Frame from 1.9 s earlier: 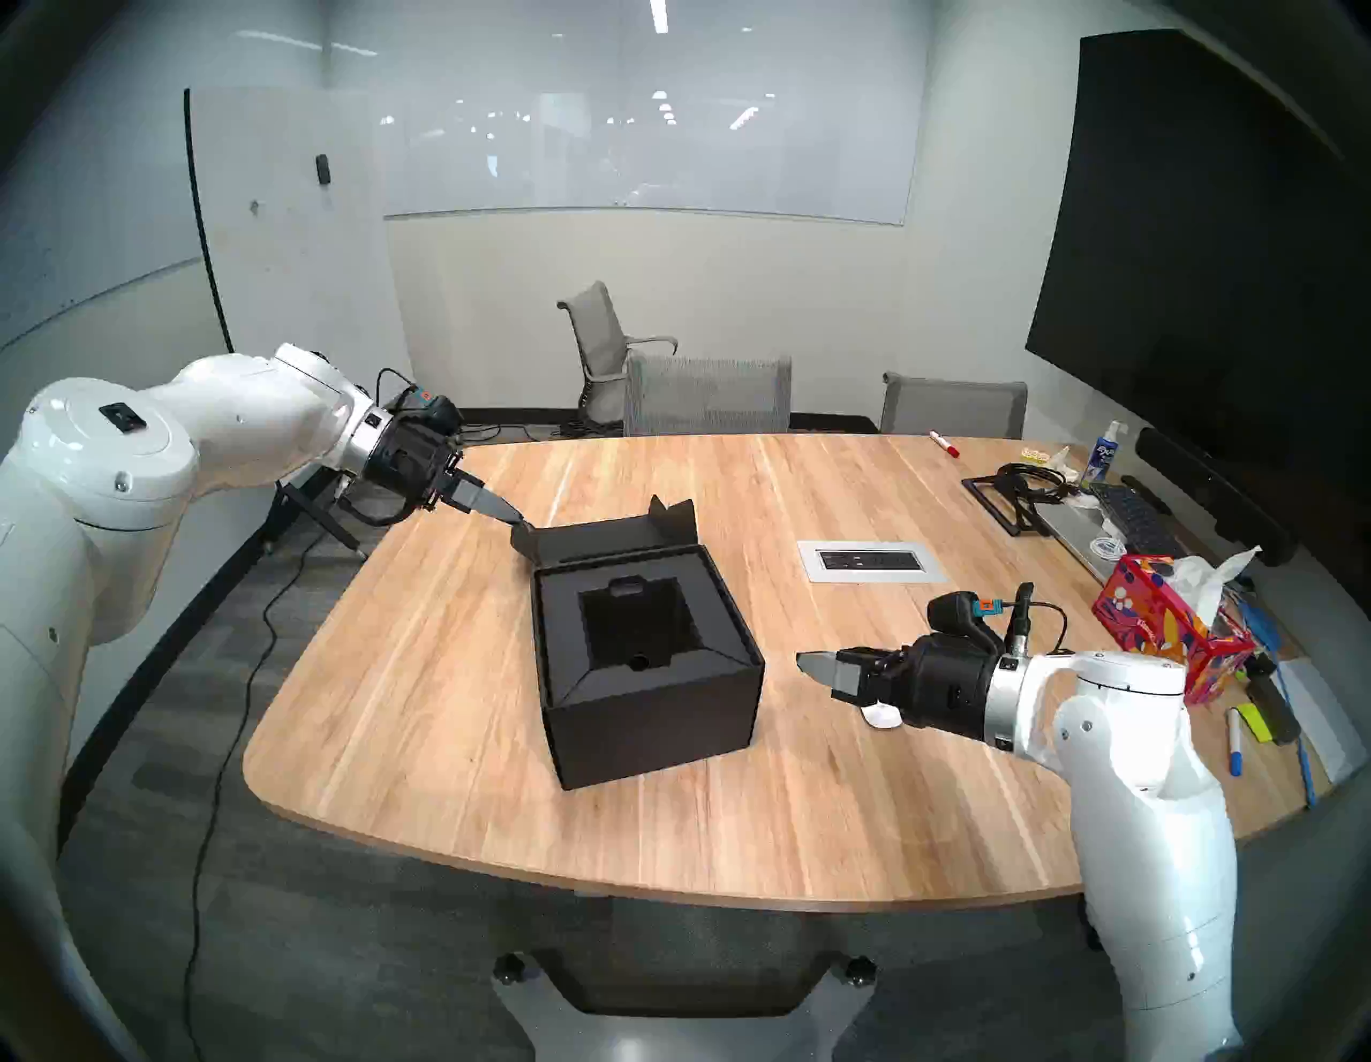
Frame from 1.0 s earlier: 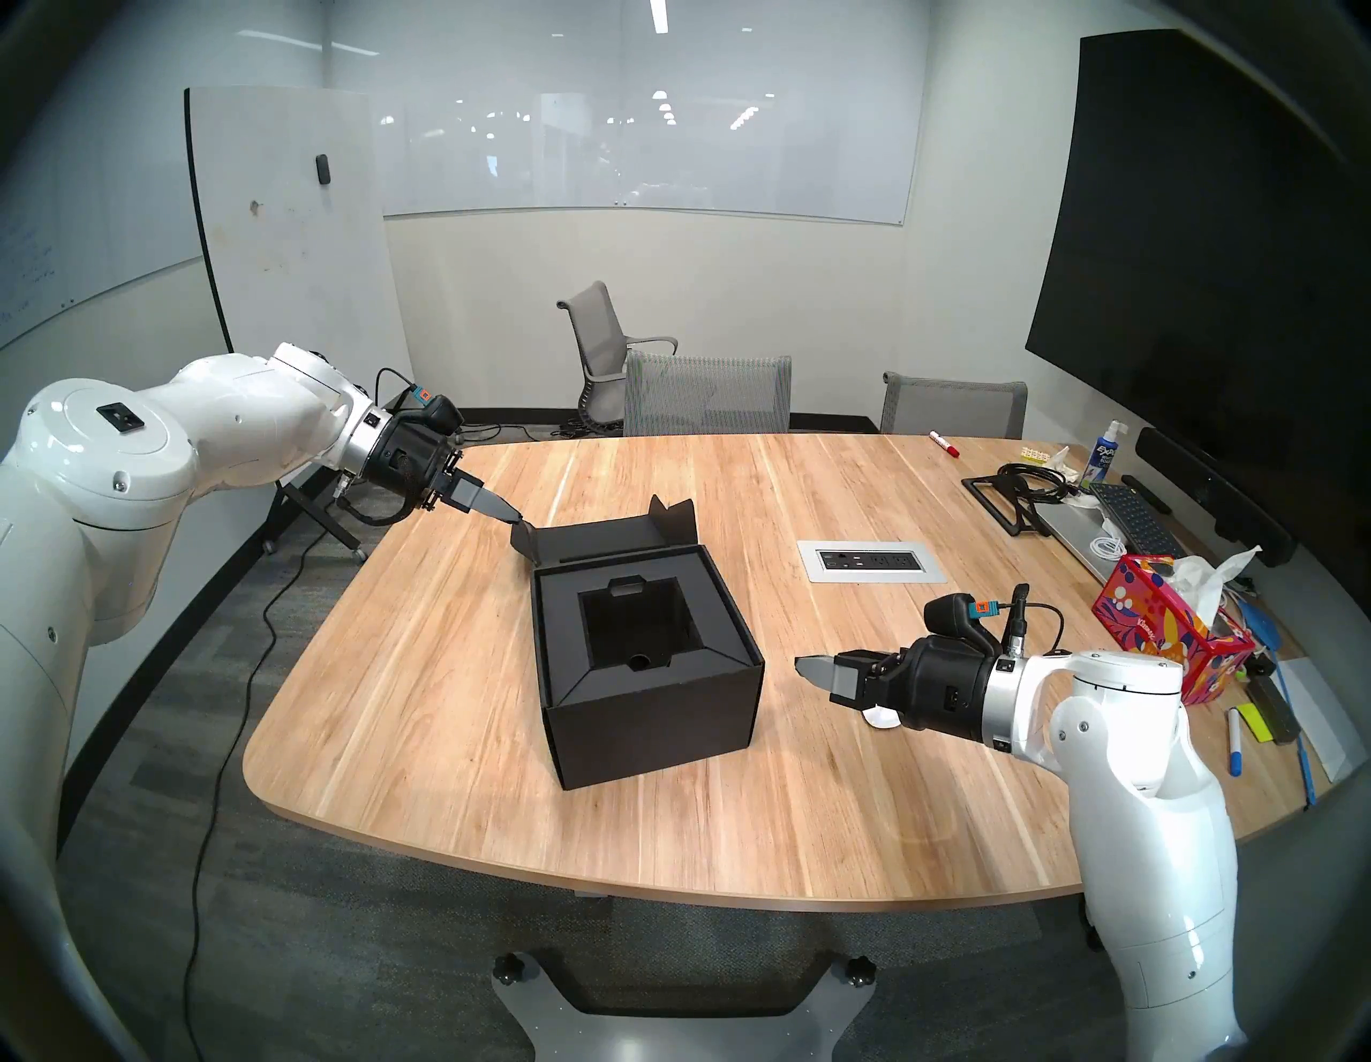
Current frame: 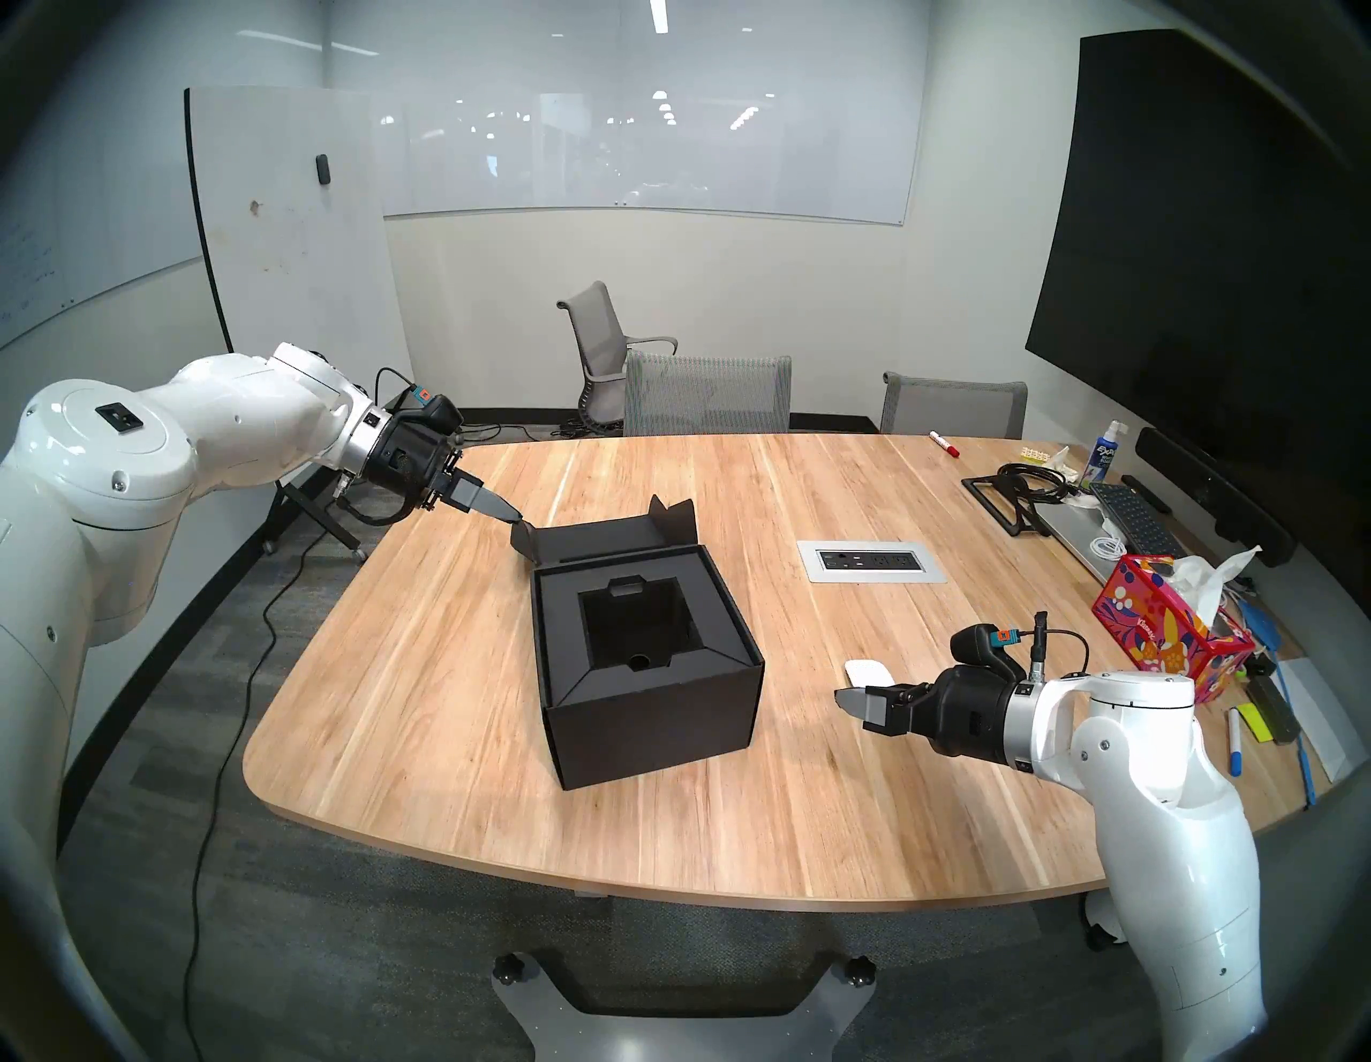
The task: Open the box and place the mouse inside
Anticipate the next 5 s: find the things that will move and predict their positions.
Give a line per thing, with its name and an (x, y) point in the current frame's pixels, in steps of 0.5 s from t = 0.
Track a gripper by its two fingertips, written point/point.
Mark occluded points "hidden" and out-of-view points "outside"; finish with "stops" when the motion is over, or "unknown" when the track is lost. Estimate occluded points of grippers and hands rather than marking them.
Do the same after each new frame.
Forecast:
robot's right gripper: (880, 693)/(836, 697) (908, 704)/(865, 703) (909, 710)/(867, 709) (910, 701)/(868, 702) (899, 680)/(857, 684) (907, 687)/(863, 691) (918, 689)/(873, 692) (910, 676)/(864, 678) (895, 684)/(849, 685) (893, 696)/(847, 698) (895, 700)/(849, 700)

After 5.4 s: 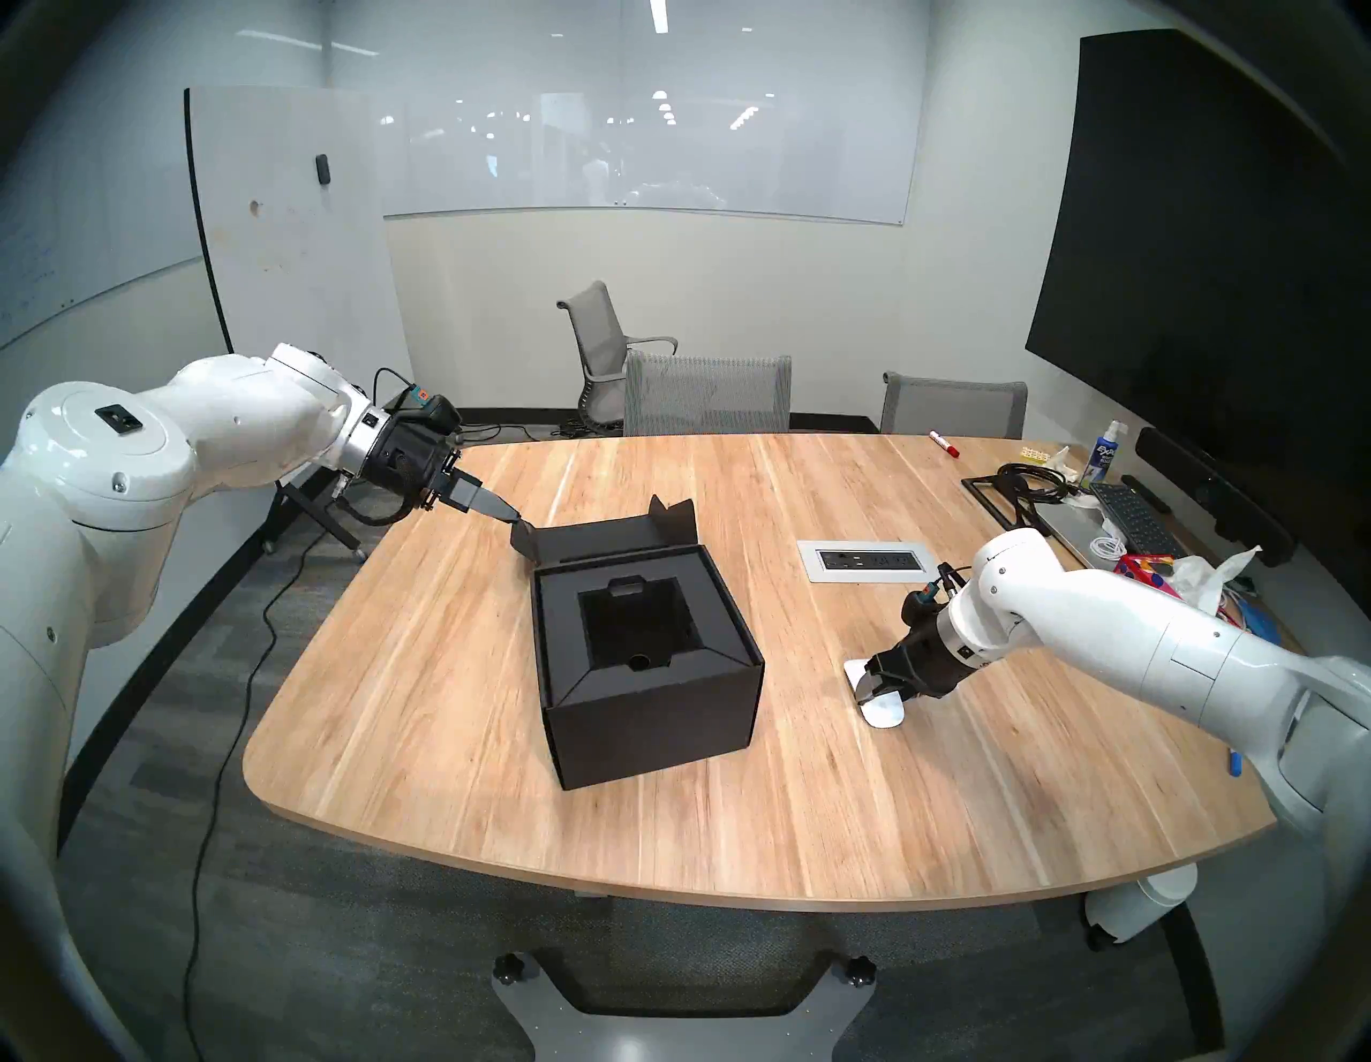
white computer mouse: (874, 694) (872, 696) (868, 707) (870, 718) (873, 729) (878, 736) (878, 736) (878, 736) (880, 736) (880, 733) (880, 720)
robot's right gripper: (888, 701)/(859, 701) (886, 703)/(858, 704) (882, 713)/(857, 716) (885, 720)/(862, 729) (892, 733)/(873, 745) (906, 733)/(869, 763) (905, 734)/(869, 765) (901, 718)/(864, 746) (896, 716)/(860, 743) (885, 723)/(867, 736) (883, 710)/(866, 723)

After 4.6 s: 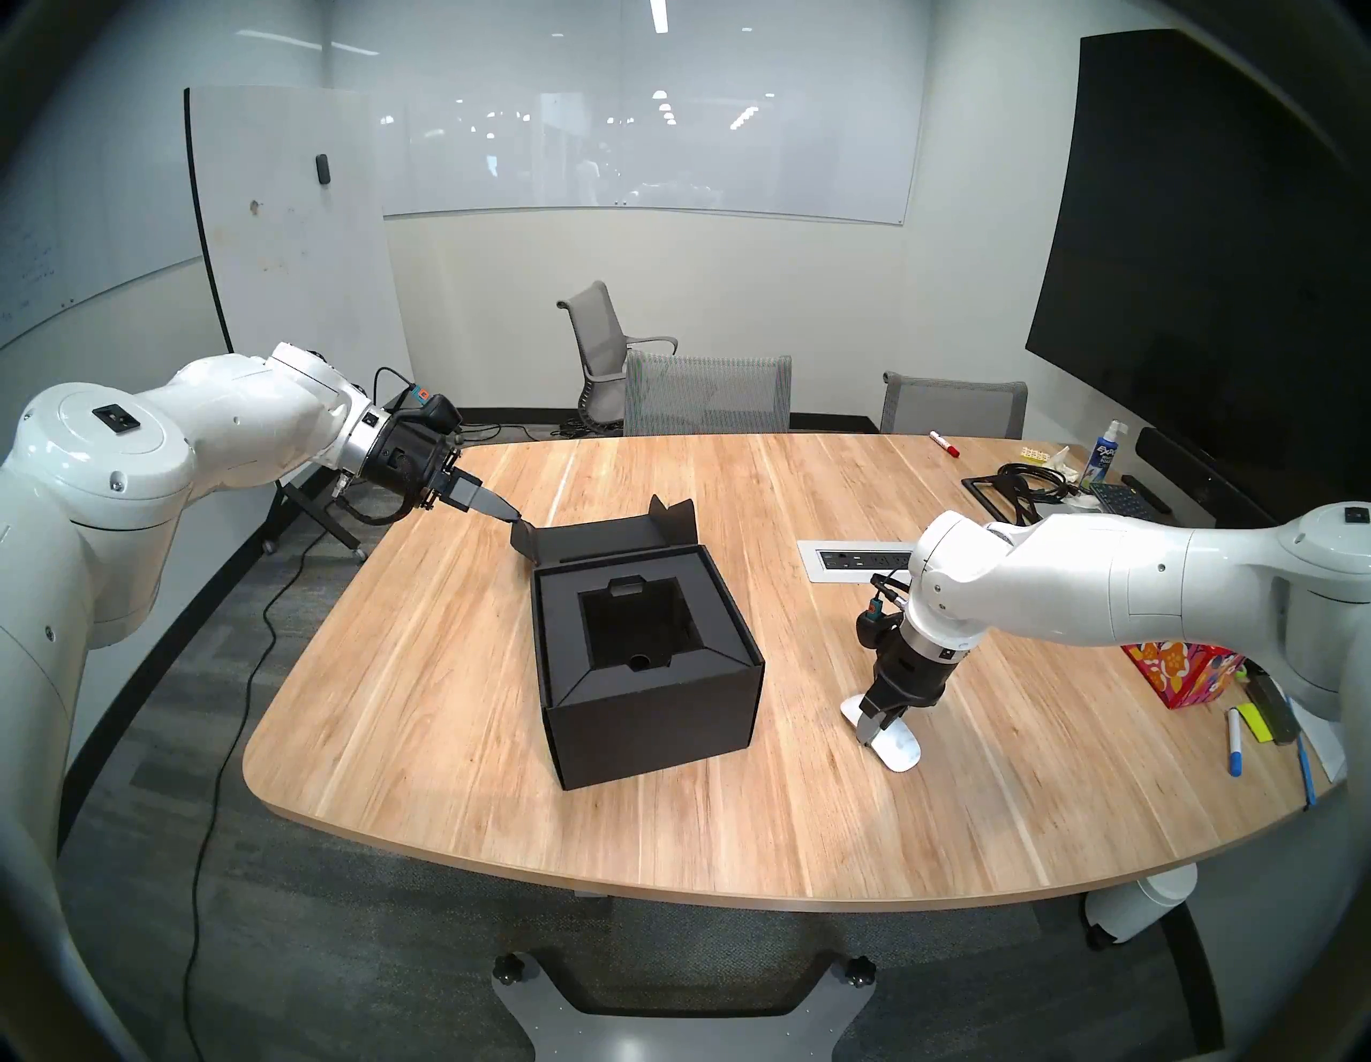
white computer mouse: (880, 732) (880, 717) (887, 666) (870, 610) (818, 593) (792, 581) (765, 570) (731, 561) (712, 559) (682, 562) (653, 571)
robot's right gripper: (881, 727)/(864, 740) (885, 703)/(868, 716) (889, 649)/(872, 662) (869, 597)/(852, 610) (814, 584)/(799, 598) (790, 574)/(776, 589) (763, 559)/(749, 575) (733, 548)/(719, 564) (715, 553)/(700, 568) (679, 553)/(665, 569) (651, 563)/(636, 579)

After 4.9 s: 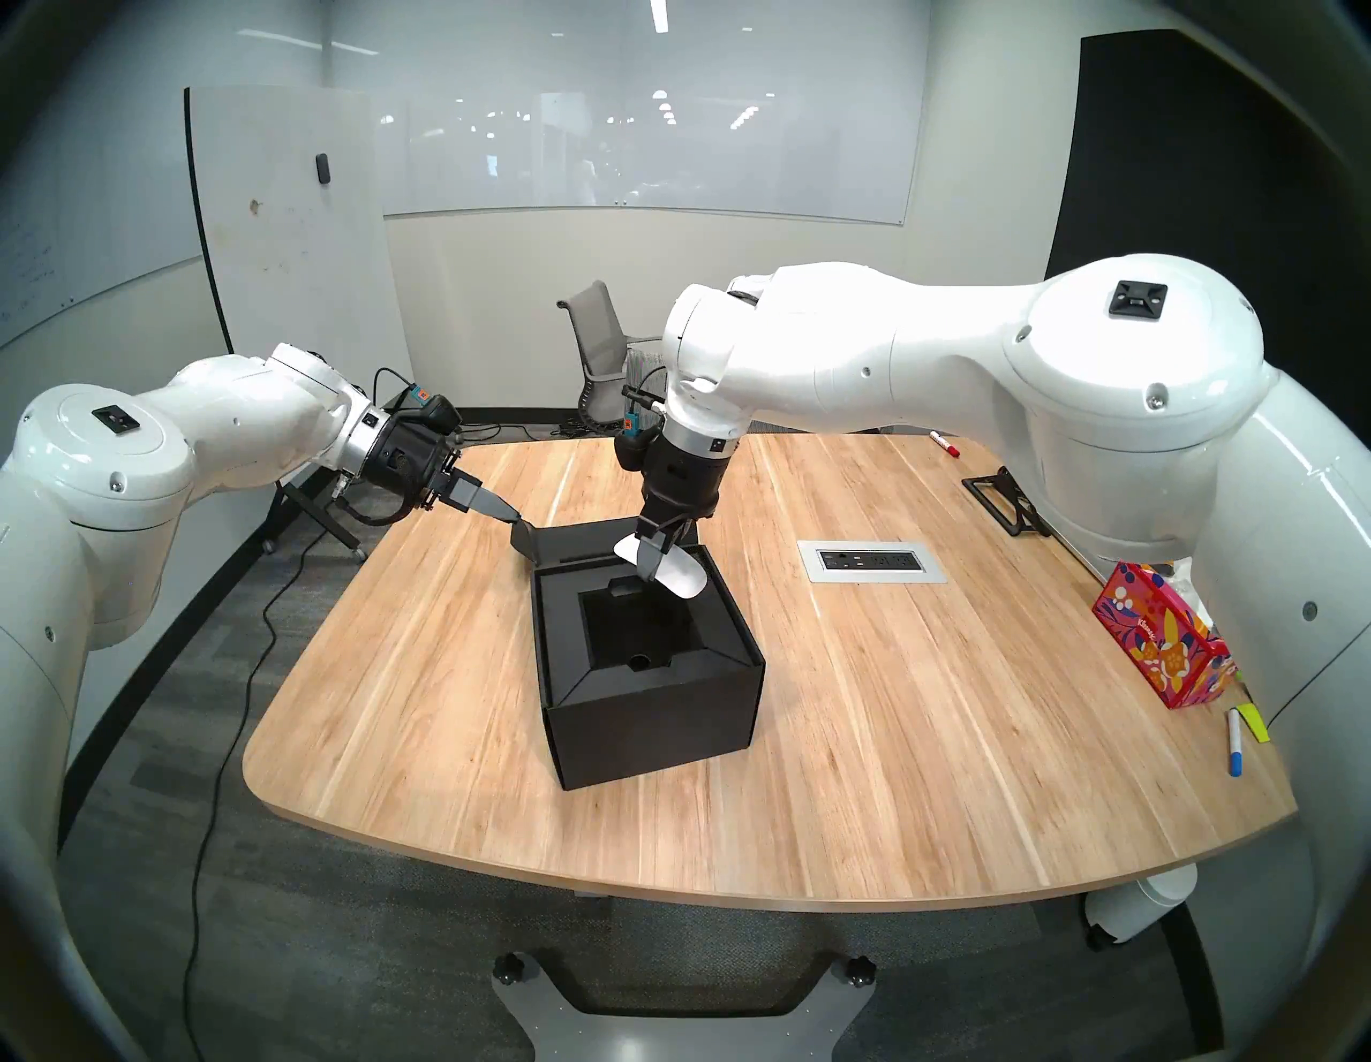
white computer mouse: (660, 565) (623, 595) (642, 615) (659, 630) (660, 625) (653, 625) (650, 626) (649, 632) (649, 644) stops
robot's right gripper: (660, 559)/(646, 575) (628, 592)/(612, 609) (643, 622)/(627, 639) (668, 622)/(652, 638) (665, 617)/(649, 631) (655, 618)/(640, 633) (651, 615)/(637, 629) (651, 627)/(637, 640) (652, 627)/(636, 643) (660, 620)/(632, 647) (665, 597)/(643, 622)

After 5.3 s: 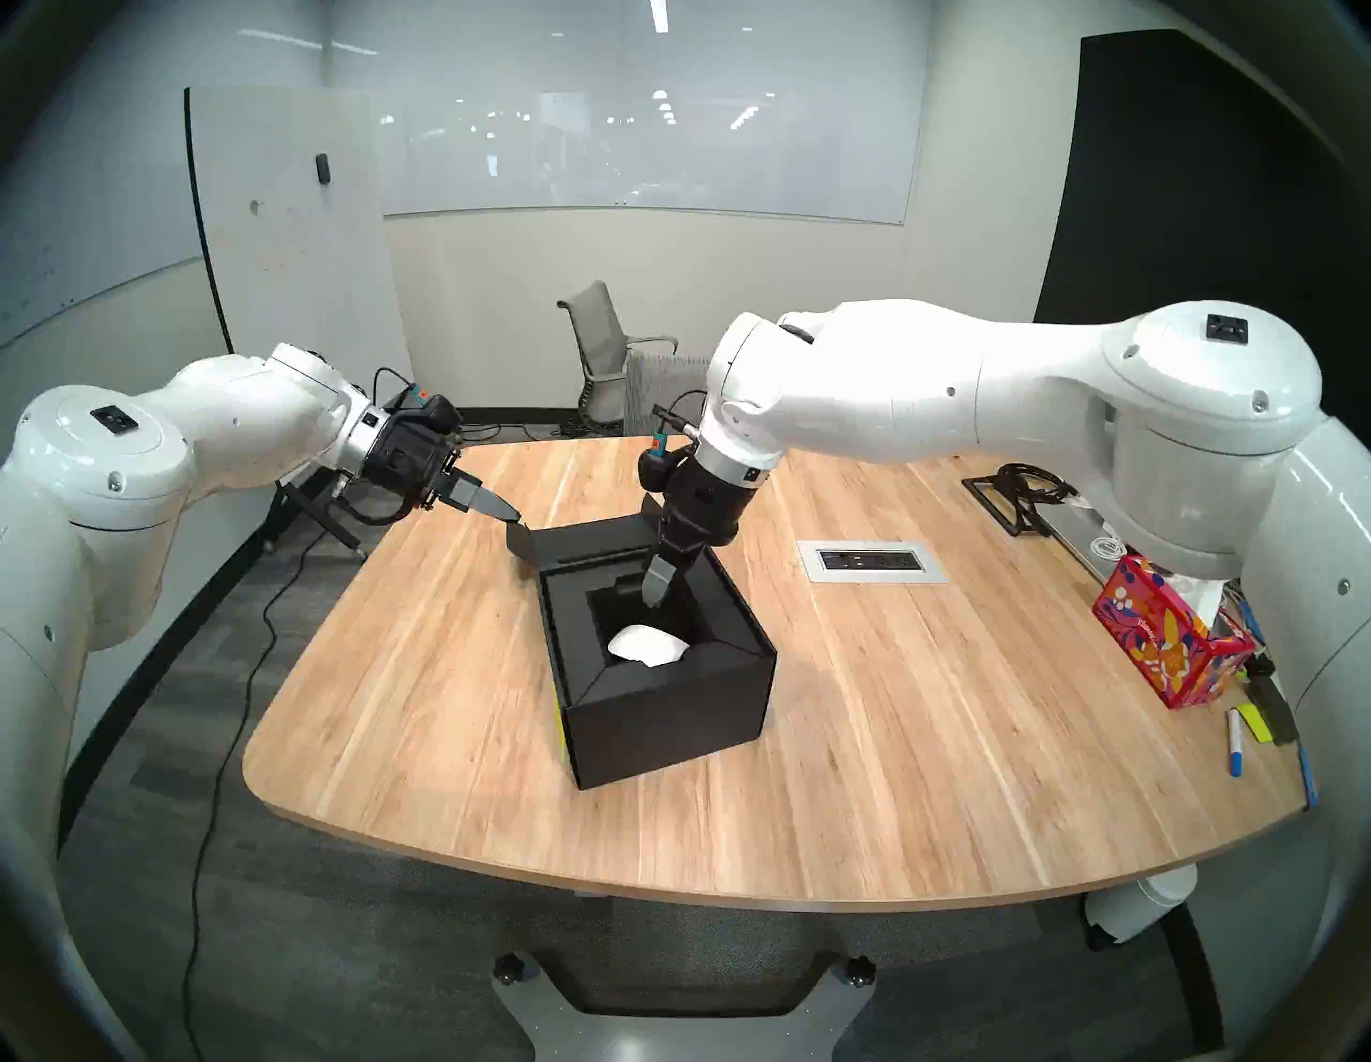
robot's right gripper: (680, 576)/(657, 602) (724, 574)/(699, 604) (777, 600)/(755, 632) (810, 629)/(790, 664) (859, 672)/(838, 714) (883, 663)/(858, 710) (870, 634)/(838, 683) (873, 647)/(834, 697) (924, 628)/(872, 664) (907, 629)/(858, 666) (892, 646)/(845, 683)

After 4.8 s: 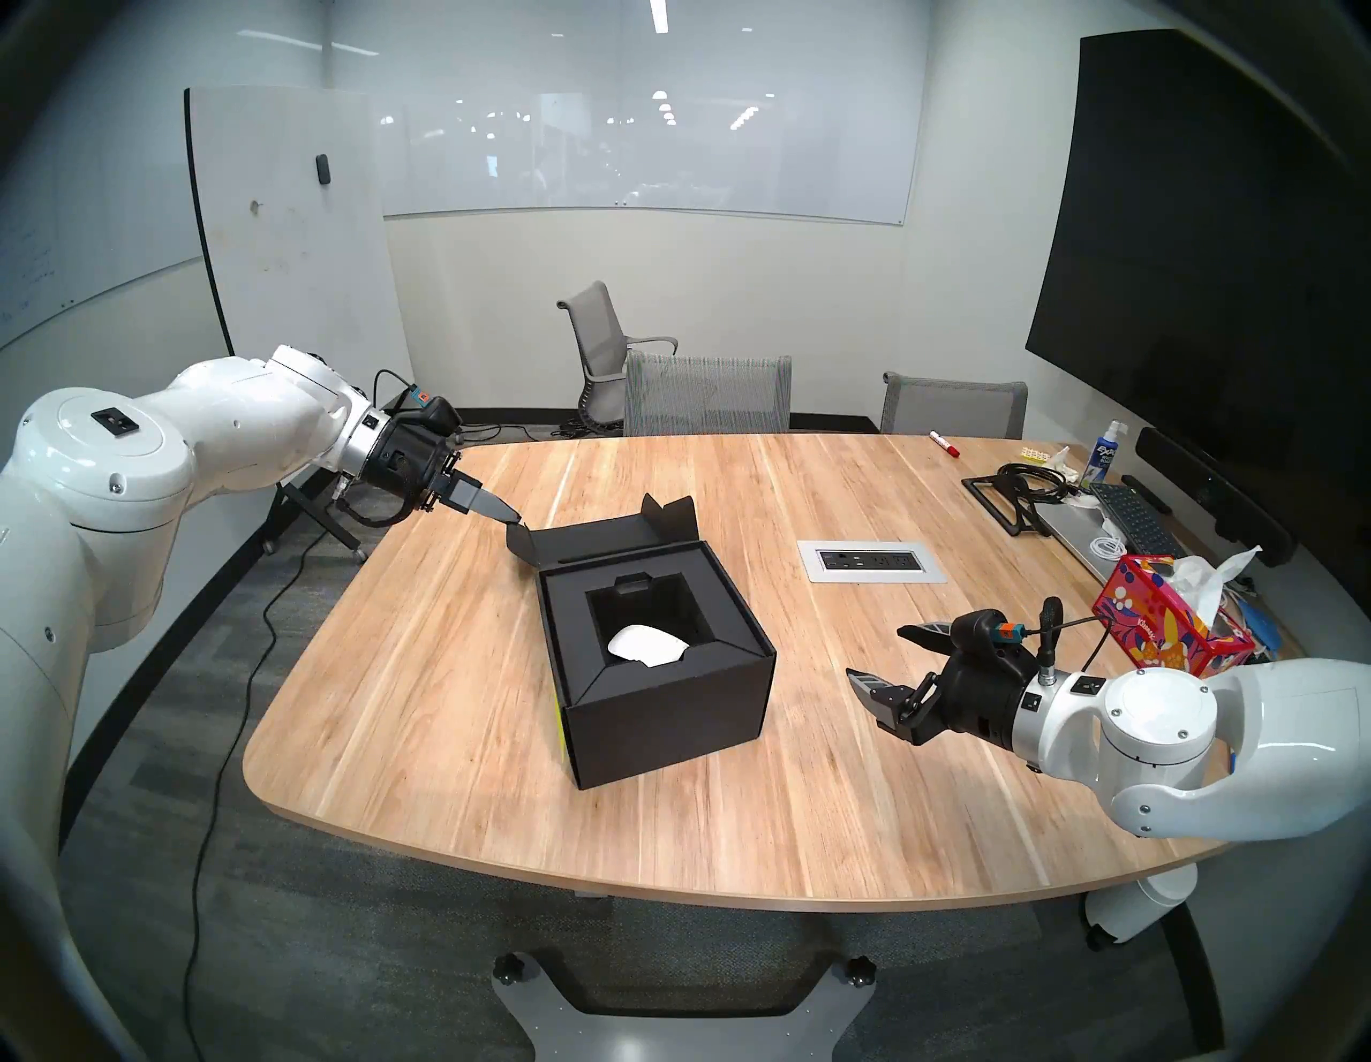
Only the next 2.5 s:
robot's right gripper: (895, 637)/(847, 675) (891, 655)/(844, 691) (884, 651)/(837, 688) stops

